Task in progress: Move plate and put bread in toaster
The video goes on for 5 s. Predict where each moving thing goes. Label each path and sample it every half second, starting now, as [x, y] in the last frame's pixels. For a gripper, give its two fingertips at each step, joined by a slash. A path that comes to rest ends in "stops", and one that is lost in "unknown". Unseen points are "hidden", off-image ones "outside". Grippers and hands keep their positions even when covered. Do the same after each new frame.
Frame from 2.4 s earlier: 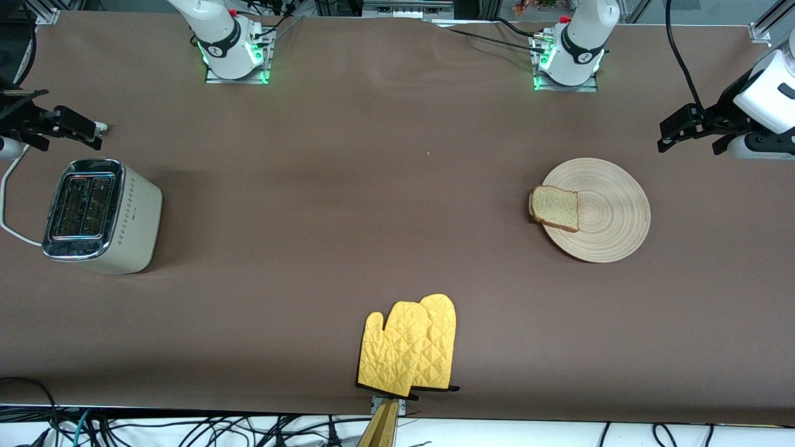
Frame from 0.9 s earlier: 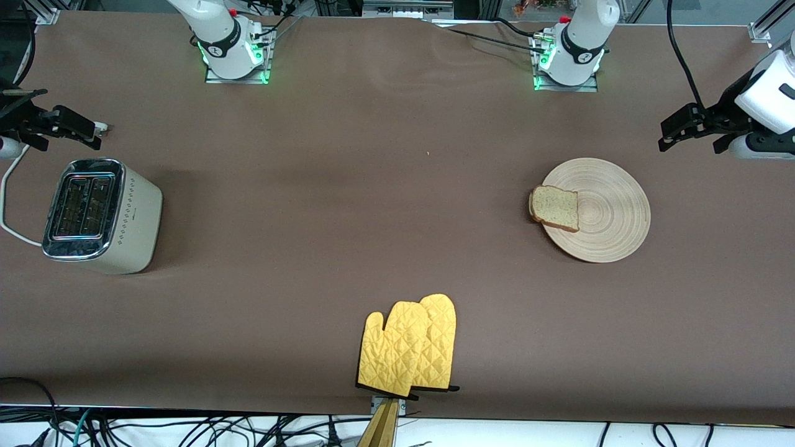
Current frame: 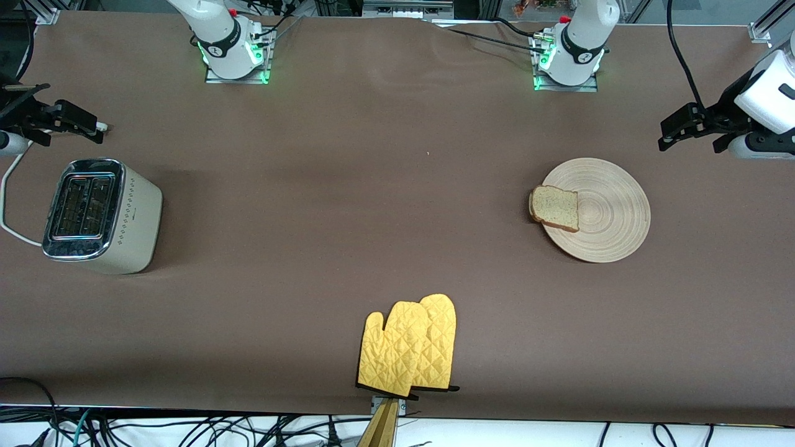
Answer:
robot's left gripper: [662, 146]/[713, 147] [664, 146]/[714, 147] [664, 145]/[714, 147] [664, 145]/[714, 147] [664, 145]/[714, 147] [664, 145]/[714, 147] [660, 149]/[709, 149] [670, 177]/[716, 174] [711, 190]/[740, 194] [666, 202]/[681, 213] [643, 205]/[650, 217]

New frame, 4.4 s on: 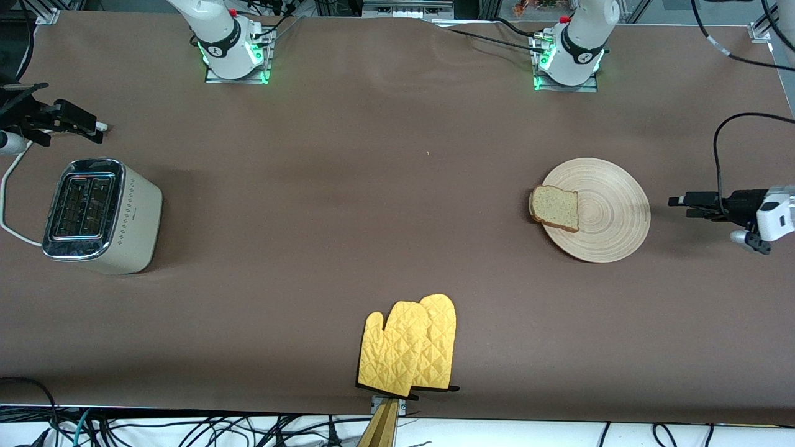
round wooden plate: [595, 210] [595, 210] [595, 210] [594, 210] [589, 211] [550, 216] [509, 221] [463, 221] [417, 221] [374, 221] [372, 221]
slice of bread: [554, 207] [554, 207] [554, 207] [553, 207] [546, 207] [508, 210] [468, 212] [423, 214] [378, 217] [335, 218] [335, 217]
robot's left gripper: [671, 202]/[688, 212] [648, 205]/[657, 216] [629, 208]/[633, 216] [623, 210]/[624, 212] [620, 212]/[621, 214] [598, 223]/[598, 224] [544, 227]/[544, 228] [472, 241]/[473, 242] [428, 228]/[429, 228] [408, 222]/[410, 222] [407, 223]/[412, 225]

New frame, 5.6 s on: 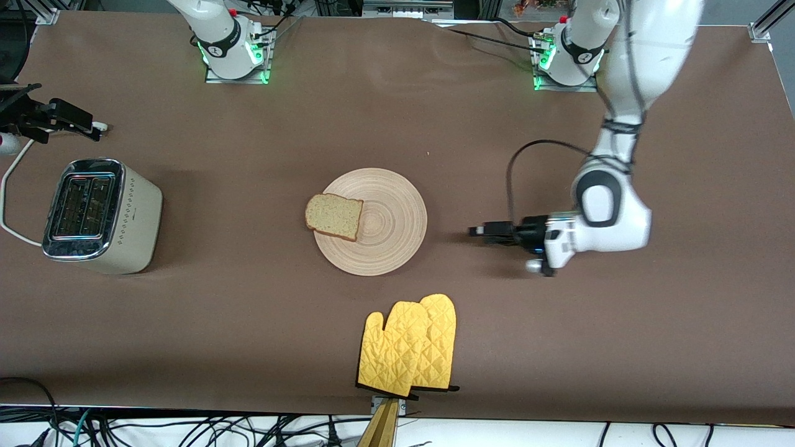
slice of bread: [334, 216] [334, 216] [334, 216] [334, 216] [335, 216] [337, 217] [339, 217] [326, 212] [277, 199] [194, 179] [114, 183]
robot's left gripper: [471, 232]/[485, 239] [629, 213]/[657, 231] [703, 167]/[745, 183] [661, 139]/[709, 142] [676, 131]/[726, 130] [675, 135]/[724, 134] [676, 135]/[725, 133] [675, 135]/[724, 134] [674, 135]/[724, 134] [673, 140]/[724, 140] [675, 143]/[726, 142]
robot's right gripper: [49, 139]/[96, 137] [64, 141]/[110, 138] [187, 193]/[225, 190] [279, 205]/[311, 212] [289, 208]/[318, 215] [302, 209]/[318, 211] [312, 210]/[313, 210] [312, 207]/[313, 207] [260, 186]/[261, 186] [170, 166]/[171, 166] [58, 159]/[60, 159]

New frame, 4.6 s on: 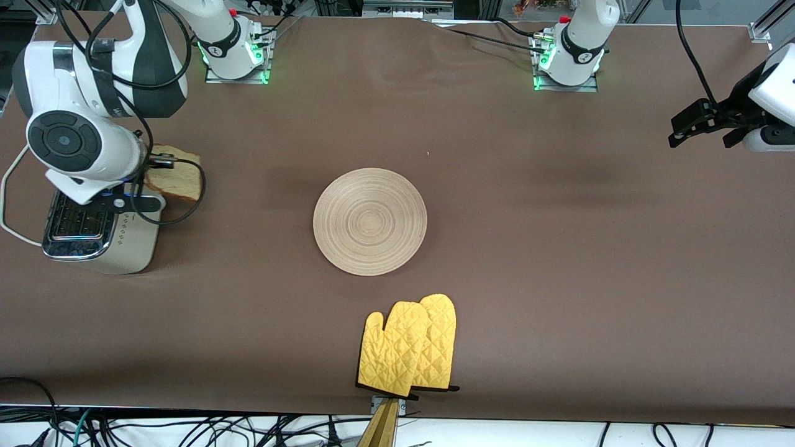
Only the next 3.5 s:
slice of bread: [173, 174] [94, 186] [74, 199] hidden hidden hidden [86, 209] [86, 209]
robot's right gripper: [143, 162]/[145, 162] [40, 159]/[42, 159] [32, 184]/[34, 184] [41, 192]/[43, 192] [38, 198]/[57, 199] [44, 195]/[99, 201] [72, 177]/[120, 181] [33, 162]/[83, 162]

